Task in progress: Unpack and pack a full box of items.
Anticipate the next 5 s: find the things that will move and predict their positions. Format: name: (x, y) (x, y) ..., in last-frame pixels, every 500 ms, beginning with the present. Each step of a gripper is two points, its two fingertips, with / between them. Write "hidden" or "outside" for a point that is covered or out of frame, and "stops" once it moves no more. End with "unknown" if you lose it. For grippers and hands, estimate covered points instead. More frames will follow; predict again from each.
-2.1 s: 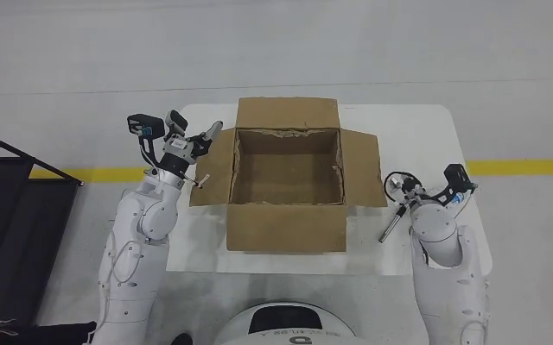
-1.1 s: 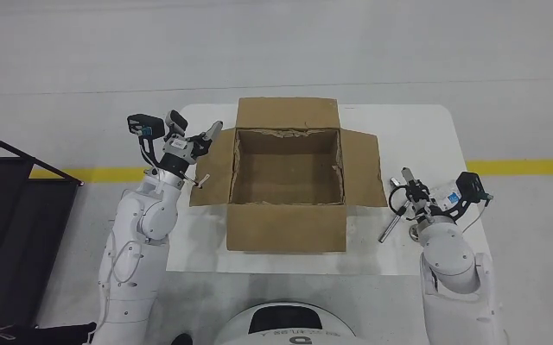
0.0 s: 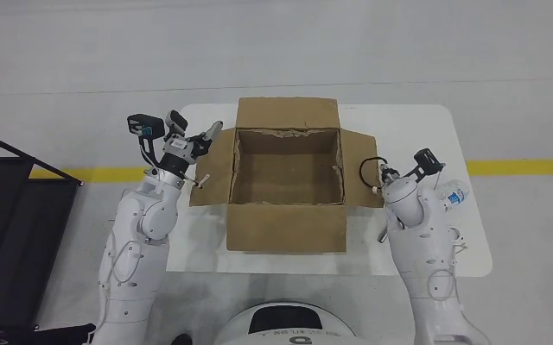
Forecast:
open cardboard box: (288, 176) (288, 176) (288, 176) (288, 176) (288, 176) (288, 176) (288, 176) (288, 176) (286, 176) (281, 177) (277, 178)
robot's right gripper: (381, 162)/(406, 194) (384, 167)/(401, 189) (404, 172)/(404, 172) (390, 163)/(394, 169) (382, 152)/(407, 188) (378, 159)/(408, 191) (395, 173)/(402, 180) (411, 171)/(411, 171) (398, 161)/(402, 168) (376, 148)/(405, 182) (365, 155)/(401, 182)

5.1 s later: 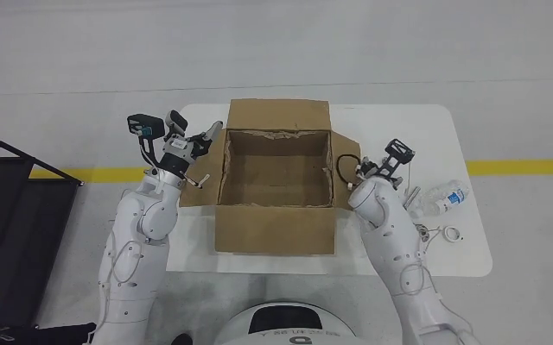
small metal fitting: hidden hidden hidden hidden hidden hidden hidden (406, 165) (409, 160) (351, 160) (293, 160)
robot's right gripper: (363, 155)/(399, 183) (355, 159)/(394, 182) (370, 147)/(403, 176) (376, 149)/(400, 172) (387, 156)/(396, 166) (393, 159)/(401, 168) (408, 156)/(412, 167) (411, 152)/(408, 163) (414, 148)/(411, 158) (332, 144)/(337, 152) (284, 153)/(294, 158)

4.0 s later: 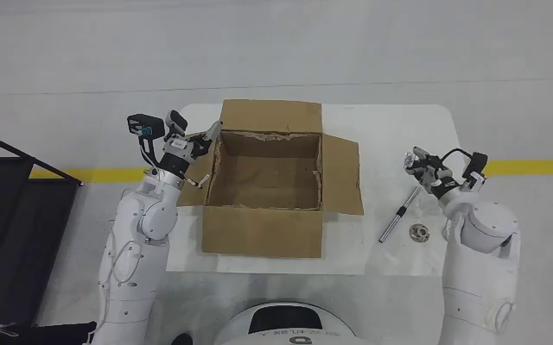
small metal fitting: (409, 160) (351, 160) (293, 160) (274, 161) hidden hidden (276, 166) stops
robot's right gripper: (414, 148)/(411, 158) (332, 144)/(337, 152) (284, 153)/(294, 158) (272, 156)/(283, 159) (273, 153)/(290, 160) (276, 140)/(295, 151) (349, 120)/(362, 144) (379, 116)/(388, 149) (434, 157)/(441, 191) (399, 196)/(418, 209) (394, 202)/(414, 212)

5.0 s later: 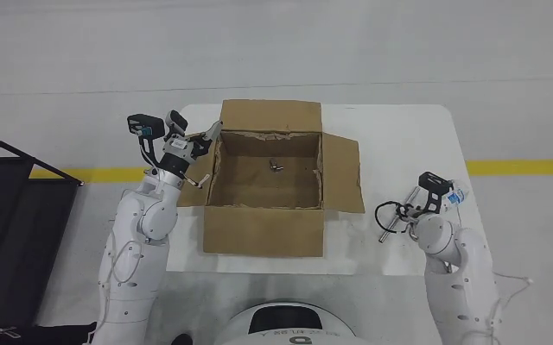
metal rod with black band: (399, 215) (398, 215) (396, 212) (391, 199) (386, 183) (383, 181) (317, 180) (281, 175) (286, 169) stops
robot's right gripper: (394, 202)/(414, 212) (391, 203)/(409, 211) (395, 203)/(403, 206) (394, 190)/(395, 190) (388, 171)/(388, 172) (384, 169)/(384, 169) (294, 168)/(294, 169) (282, 159)/(283, 159) (283, 161)/(284, 161) (291, 158)/(292, 158) (285, 149)/(303, 159)

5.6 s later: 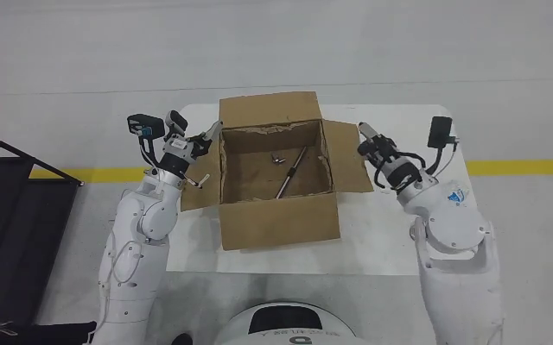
white ring: hidden hidden (452, 234) (452, 234) (452, 234) (452, 234) (452, 232) (455, 215) (443, 181) (405, 165) (371, 160)
robot's right gripper: (360, 122)/(365, 140) (397, 123)/(400, 160) (462, 158)/(466, 198) (471, 206)/(497, 247) (461, 227)/(476, 245) (452, 230)/(466, 242) (452, 232)/(460, 238) (472, 222)/(473, 223) (443, 179)/(443, 180) (418, 164)/(418, 165) (372, 159)/(373, 159)

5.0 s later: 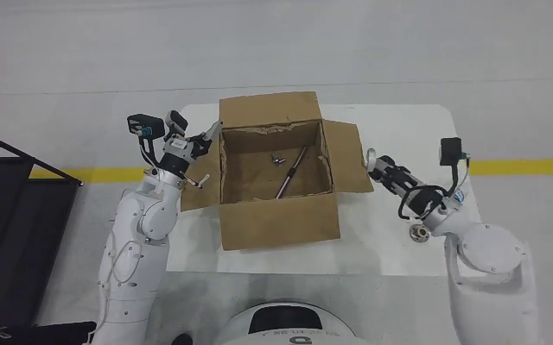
white ring: (371, 160) (270, 173) (264, 166) hidden hidden hidden (276, 179) stops
robot's right gripper: (372, 159)/(373, 159) (275, 170)/(276, 170) (272, 163)/(273, 163) (275, 170)/(276, 170) (265, 155)/(276, 155) (335, 140)/(365, 151) (373, 142)/(411, 169) (396, 187)/(441, 214) (408, 218)/(456, 245) (413, 223)/(438, 237) (414, 224)/(429, 232)

